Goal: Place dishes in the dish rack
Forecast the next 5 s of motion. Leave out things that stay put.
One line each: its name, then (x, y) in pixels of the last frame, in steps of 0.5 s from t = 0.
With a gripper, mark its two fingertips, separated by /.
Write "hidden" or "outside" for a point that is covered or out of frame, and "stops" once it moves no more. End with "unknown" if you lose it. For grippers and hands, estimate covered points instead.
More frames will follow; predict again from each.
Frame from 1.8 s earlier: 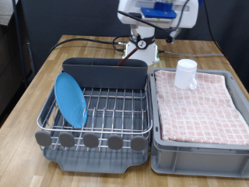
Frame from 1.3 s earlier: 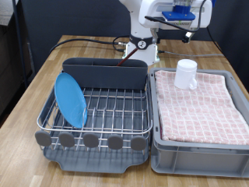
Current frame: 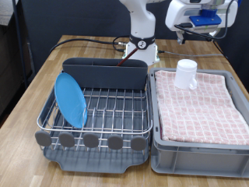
white mug: (186, 74) (186, 74) (186, 74) (186, 74) (186, 74) (186, 74) (186, 74) (186, 74) (186, 73) (185, 70) (184, 67)
gripper: (182, 44)/(206, 41) (193, 43)/(215, 41) (189, 51)/(211, 49) (186, 63)/(207, 60) (186, 72)/(207, 69) (184, 79)/(205, 75) (183, 83)/(204, 79) (182, 84)/(203, 80) (187, 84)/(198, 82) (191, 83)/(193, 83) (189, 76)/(191, 75)

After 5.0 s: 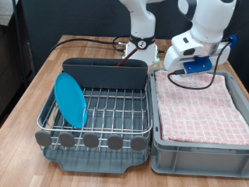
white mug: (184, 67) (182, 58) (181, 55) (169, 63) (160, 72) (160, 77) (155, 88) (152, 101) (147, 109) (145, 119) (144, 129)
gripper: (189, 76)/(191, 75) (187, 66)/(189, 66) (186, 63)/(188, 63) (174, 69)/(177, 69) (165, 79)/(168, 79) (164, 84)/(166, 84) (158, 95)/(161, 95) (155, 108)/(158, 109) (150, 116)/(153, 116) (145, 125)/(148, 125) (145, 137)/(148, 137)

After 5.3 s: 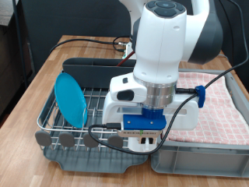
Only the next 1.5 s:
white mug: (143, 135) (141, 146) (139, 153) (140, 153)
gripper: (144, 143)/(147, 143) (144, 150)/(147, 150) (139, 150)/(156, 149) (135, 144)/(168, 143)

